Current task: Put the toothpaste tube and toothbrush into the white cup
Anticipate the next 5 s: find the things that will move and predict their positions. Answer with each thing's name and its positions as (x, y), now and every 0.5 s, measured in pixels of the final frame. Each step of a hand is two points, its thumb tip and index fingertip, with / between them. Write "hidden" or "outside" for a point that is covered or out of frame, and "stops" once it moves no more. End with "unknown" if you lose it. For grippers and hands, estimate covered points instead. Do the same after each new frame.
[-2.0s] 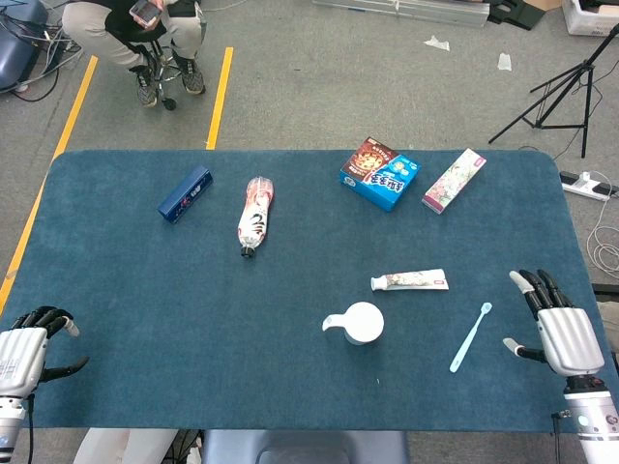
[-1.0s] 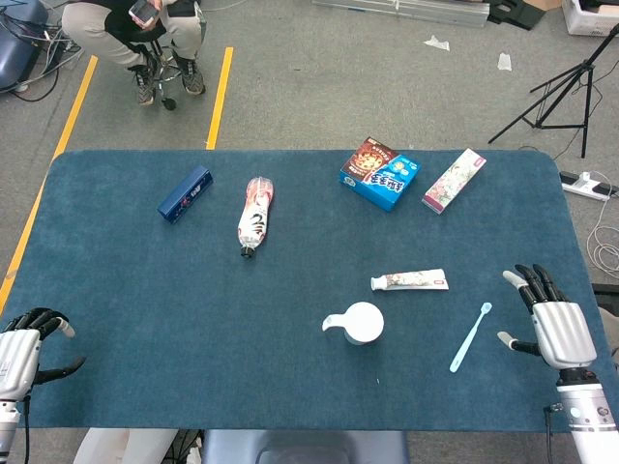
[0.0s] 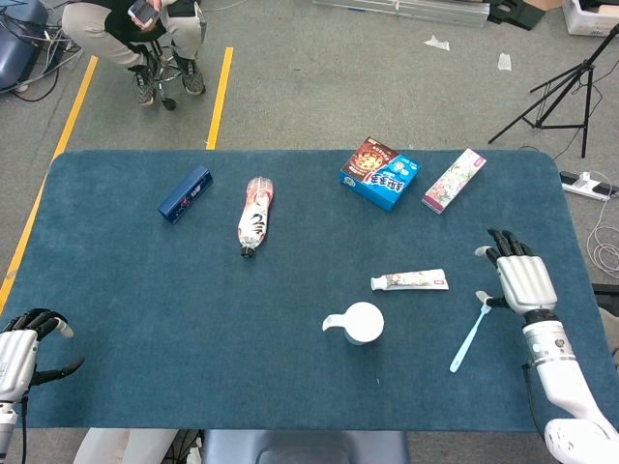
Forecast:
white floral toothpaste tube: (410, 280) (410, 280) (410, 280) (410, 280) (410, 281) (410, 281) (410, 282) (406, 281) (394, 278) (383, 274) (377, 274)
right robot hand: (478, 294)/(477, 253) (450, 295)/(446, 259) (426, 293)/(422, 264) (410, 291)/(404, 266) (403, 293)/(399, 270) (396, 292)/(391, 273) (394, 291)/(390, 274) (394, 289)/(390, 273) (392, 287)/(387, 268) (387, 285)/(382, 264) (383, 288)/(377, 264)

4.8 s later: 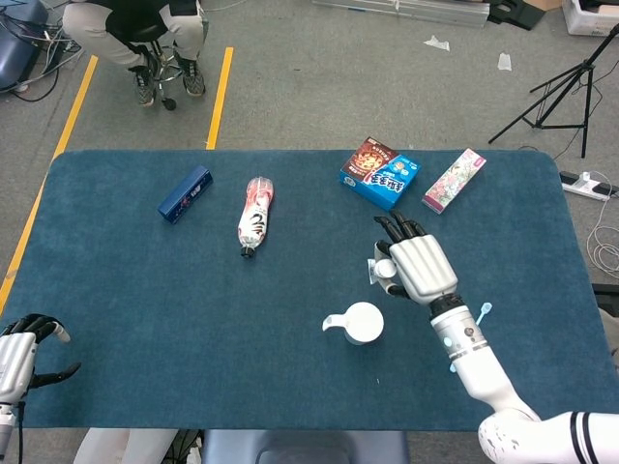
white floral toothpaste tube: (379, 270) (374, 280) (380, 293) (385, 304) (383, 311) (377, 315) (376, 316) (373, 320) (369, 321) (366, 322) (360, 322)
right robot hand: (384, 283)/(378, 260) (382, 295)/(376, 271) (387, 308)/(381, 284) (390, 319)/(385, 295) (387, 325)/(381, 302) (381, 327)/(374, 305) (380, 328)/(373, 306) (376, 330)/(368, 308) (371, 329)/(363, 307) (366, 328)/(357, 307) (355, 329)/(347, 310)

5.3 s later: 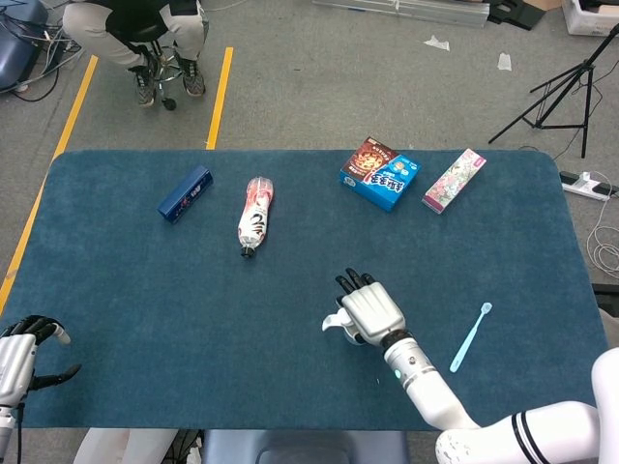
right robot hand: (348, 330)/(341, 311) (344, 331)/(338, 313) (351, 330)/(343, 309) (353, 329)/(339, 299) (384, 325)/(364, 285) (433, 334)/(414, 299) (476, 349)/(458, 320) (492, 361)/(475, 334) (490, 365)/(473, 341) (481, 365)/(462, 343) (473, 366)/(454, 346)

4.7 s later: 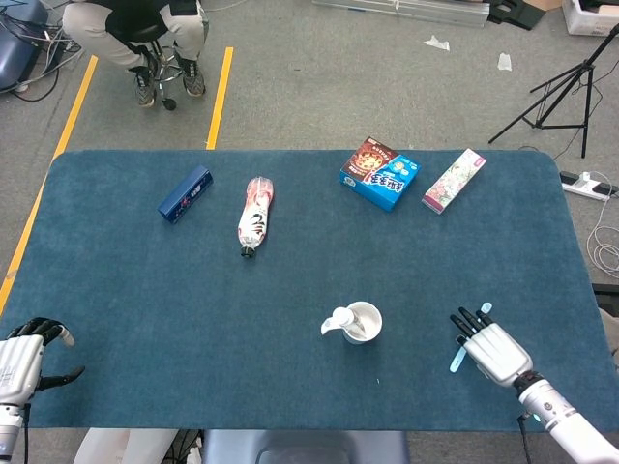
light blue toothbrush: (470, 338) (470, 338) (470, 338) (470, 338) (470, 338) (476, 342) (483, 346) (482, 347) (478, 337) (470, 326) (450, 317)
right robot hand: (478, 365)/(458, 344) (469, 366)/(452, 347) (466, 366)/(448, 349) (464, 366)/(446, 349) (463, 365)/(447, 349) (463, 365)/(449, 350) (463, 365)/(452, 352) (463, 364)/(452, 350) (462, 355)/(450, 340) (458, 345)/(447, 327) (441, 335)/(434, 316)

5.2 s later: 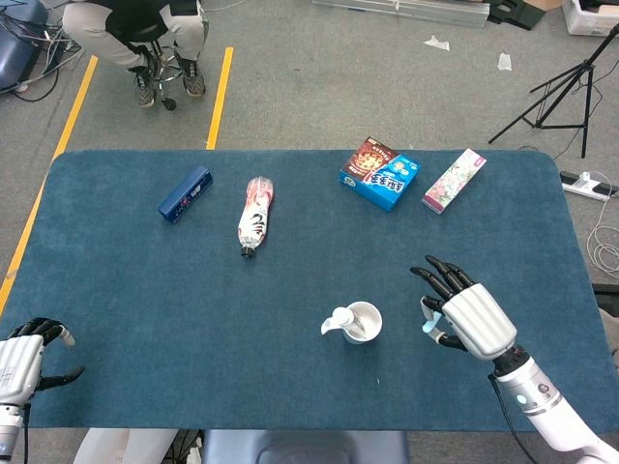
light blue toothbrush: (439, 314) (404, 326) (386, 343) (377, 351) (374, 351) (373, 344) (376, 338) (380, 333) (379, 330) (368, 333) (368, 333)
right robot hand: (431, 332)/(426, 312) (402, 347)/(395, 327) (385, 367)/(379, 347) (378, 375)/(372, 356) (374, 374)/(370, 356) (372, 367)/(370, 348) (375, 358)/(376, 341) (379, 348)/(382, 335) (385, 341)/(384, 328) (399, 334)/(391, 315) (448, 316)/(442, 287)

